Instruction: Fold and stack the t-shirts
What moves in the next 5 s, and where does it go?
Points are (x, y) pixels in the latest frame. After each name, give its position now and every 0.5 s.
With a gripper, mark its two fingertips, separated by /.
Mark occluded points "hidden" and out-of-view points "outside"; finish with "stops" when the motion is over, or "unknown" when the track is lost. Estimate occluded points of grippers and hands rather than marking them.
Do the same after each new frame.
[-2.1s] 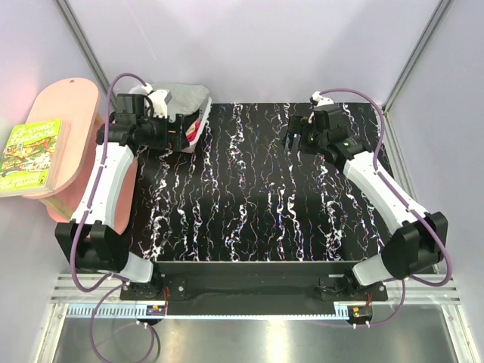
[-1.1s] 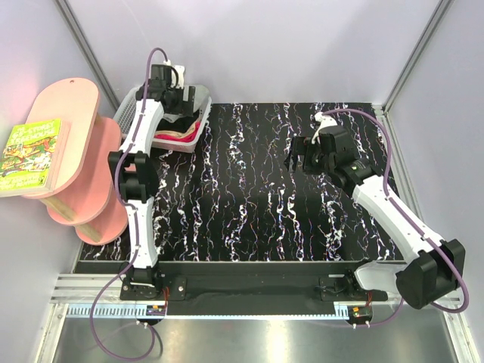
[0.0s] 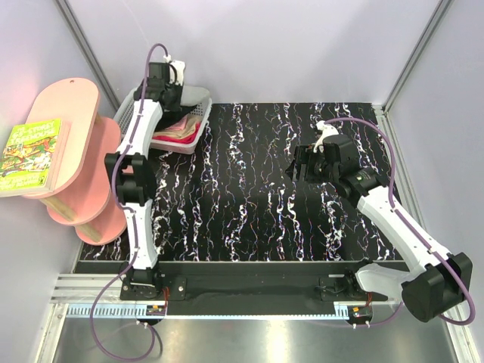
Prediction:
grey t-shirt: (183, 98) (189, 112) (190, 113) (189, 107) (210, 131) (237, 172) (257, 201) (264, 198) (264, 197) (263, 192) (257, 183)
robot's left gripper: (177, 106)/(177, 106) (187, 109)/(193, 111) (184, 122)/(197, 127) (191, 113)/(191, 113) (212, 104)/(212, 104) (212, 206)/(212, 206) (243, 176)/(246, 181) (214, 178)/(230, 191) (225, 164)/(242, 176) (237, 171)/(237, 171) (243, 105)/(243, 105)
robot's right gripper: (286, 171)/(306, 171) (286, 172)/(306, 172) (286, 172)/(306, 172) (287, 173)/(307, 173) (292, 169)/(312, 169) (291, 174)/(312, 175) (294, 174)/(314, 175) (293, 179)/(314, 180) (276, 179)/(297, 180) (270, 176)/(288, 178) (281, 170)/(301, 172)

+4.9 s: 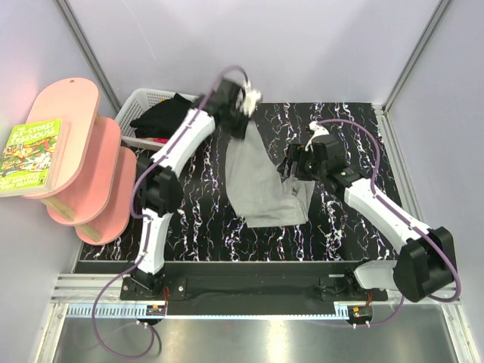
grey t-shirt: (262, 184) (240, 182) (227, 192) (225, 197) (225, 197) (225, 197) (242, 192) (261, 184) (260, 188) (259, 196) (252, 201)
robot's left gripper: (243, 138)/(243, 138) (213, 167)/(213, 167) (200, 207)/(202, 211) (198, 213)/(202, 219) (203, 215)/(206, 220) (208, 221)/(210, 228) (204, 232)/(204, 232) (187, 205)/(187, 205) (180, 171)/(180, 171) (182, 178)/(182, 178) (189, 141)/(189, 141)
robot's right gripper: (279, 169)/(298, 170) (284, 178)/(304, 182) (271, 167)/(291, 170) (235, 154)/(252, 151) (229, 166)/(244, 159) (240, 158)/(240, 158) (277, 142)/(277, 142) (324, 146)/(324, 146) (328, 185)/(328, 185) (329, 164)/(329, 164) (314, 188)/(314, 188)

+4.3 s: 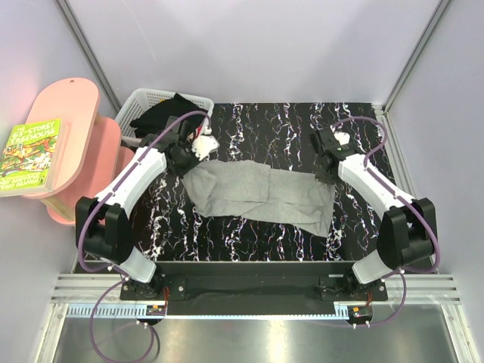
grey t-shirt: (261, 194) (254, 200) (247, 205) (240, 211) (235, 224) (244, 213) (244, 213) (244, 213) (244, 204) (244, 191) (259, 203)
robot's left gripper: (185, 172)/(185, 172) (183, 162)/(183, 162) (217, 109)/(217, 109) (268, 133)/(275, 146) (201, 113)/(222, 129) (216, 193)/(224, 214) (215, 210)/(223, 232) (221, 233)/(223, 238) (212, 234)/(212, 234) (200, 182)/(200, 182) (192, 221)/(192, 221)
robot's right gripper: (328, 181)/(328, 181) (332, 170)/(332, 170) (256, 232)/(256, 232) (213, 243)/(226, 228) (260, 188)/(277, 182) (282, 175)/(299, 176) (292, 170)/(308, 172) (292, 171)/(292, 171) (320, 167)/(320, 167) (327, 190)/(327, 190) (332, 172)/(332, 172)

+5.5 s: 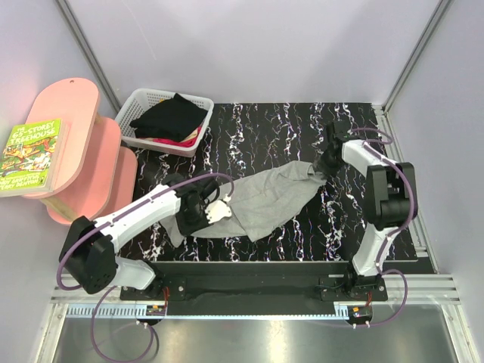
robot's left gripper: (187, 233)/(187, 235) (182, 218)/(184, 222) (177, 201)/(178, 202) (179, 202)/(180, 203) (176, 204)/(179, 206) (164, 209)/(170, 214) (168, 211)/(175, 216) (173, 210)/(180, 215) (162, 206)/(169, 211) (162, 213)/(169, 220) (169, 210)/(169, 210)
robot's right gripper: (317, 171)/(323, 177) (290, 164)/(305, 168) (257, 224)/(269, 216) (258, 247)/(269, 236) (260, 241)/(267, 234) (264, 231)/(264, 231) (257, 236)/(265, 227) (250, 236)/(257, 228) (260, 234)/(260, 234) (260, 225)/(260, 225) (264, 221)/(264, 221)

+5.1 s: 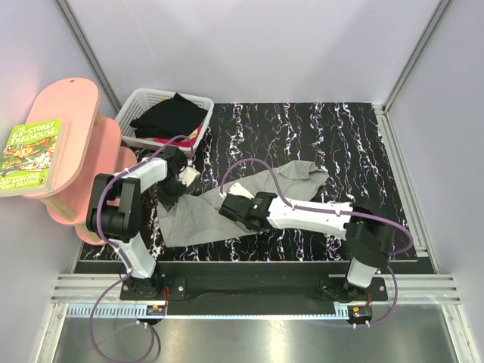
grey t-shirt: (239, 204) (232, 190) (242, 196) (254, 204) (258, 206) stops
robot's left gripper: (169, 210)/(169, 210) (163, 177)/(166, 178) (167, 187)/(167, 187) (176, 186)/(176, 187) (174, 191)/(174, 191) (173, 194)/(174, 194) (171, 187)/(177, 192) (171, 184)/(179, 189) (172, 187)/(180, 192) (169, 179)/(183, 189) (177, 181)/(178, 182)
robot's right gripper: (266, 219)/(266, 219) (294, 155)/(294, 155) (287, 203)/(287, 203) (306, 200)/(310, 200) (315, 177)/(322, 178) (302, 188)/(308, 190) (303, 193)/(307, 194) (305, 196)/(311, 197) (307, 196)/(307, 196) stops

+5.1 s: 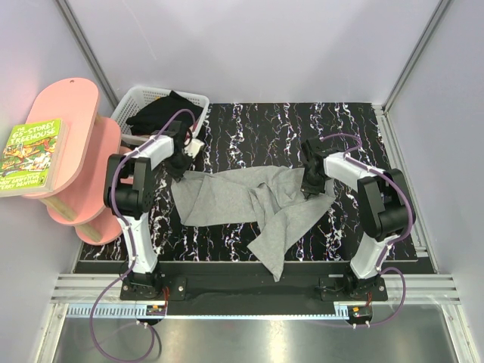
grey t-shirt: (258, 206) (249, 190) (271, 191) (312, 214) (287, 202) (295, 195) (287, 185) (284, 180) (284, 182) (282, 190) (278, 192)
robot's left gripper: (178, 181)/(179, 181) (172, 159)/(172, 159) (157, 138)/(157, 138) (150, 139)/(150, 139) (188, 162)/(188, 162) (214, 148)/(214, 148) (213, 137)/(213, 137) (207, 126)/(207, 126) (208, 124)/(208, 124) (204, 139)/(204, 139) (201, 132)/(201, 132)
robot's right gripper: (307, 197)/(307, 197) (318, 165)/(318, 165) (385, 150)/(385, 150) (457, 150)/(457, 150) (373, 102)/(373, 102) (376, 122)/(376, 122) (369, 108)/(369, 108) (365, 107)/(365, 107) (368, 112)/(368, 112) (351, 130)/(351, 130) (354, 153)/(354, 153)

